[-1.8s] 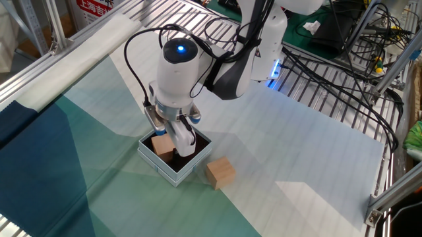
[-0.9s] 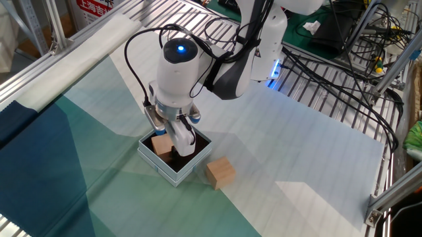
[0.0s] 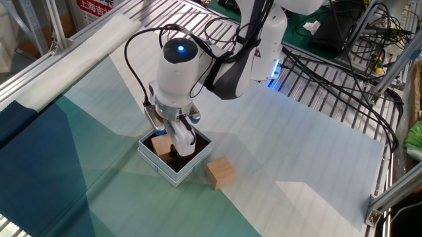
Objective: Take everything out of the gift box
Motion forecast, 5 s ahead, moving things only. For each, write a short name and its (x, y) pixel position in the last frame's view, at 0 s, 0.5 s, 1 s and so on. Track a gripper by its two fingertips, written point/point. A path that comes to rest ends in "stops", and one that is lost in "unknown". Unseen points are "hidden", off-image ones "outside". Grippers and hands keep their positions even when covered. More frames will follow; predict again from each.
wooden cube: (164, 147) (167, 144) (173, 141) (179, 139) (185, 136) (193, 134) (202, 138) (211, 144) (212, 150) stops
gripper: (163, 138)/(174, 157) (165, 136)/(173, 151) (171, 132)/(179, 147) (176, 130)/(187, 145) (182, 126)/(193, 141) (187, 124)/(198, 139) (199, 125)/(212, 140) (207, 131)/(219, 146) (211, 139)/(223, 155) stops

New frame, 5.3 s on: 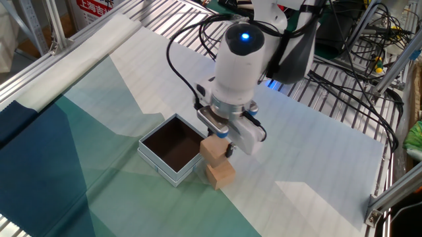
wooden cube: (215, 151) (220, 156) (226, 161) stops
gripper: (211, 140)/(225, 154) (221, 143)/(235, 158) (224, 151)/(238, 166) (224, 152)/(238, 166) (224, 152)/(238, 167) (224, 152)/(238, 167) (221, 148)/(241, 170) (220, 143)/(241, 164) (218, 132)/(240, 153) (212, 125)/(235, 145) (199, 120)/(224, 138)

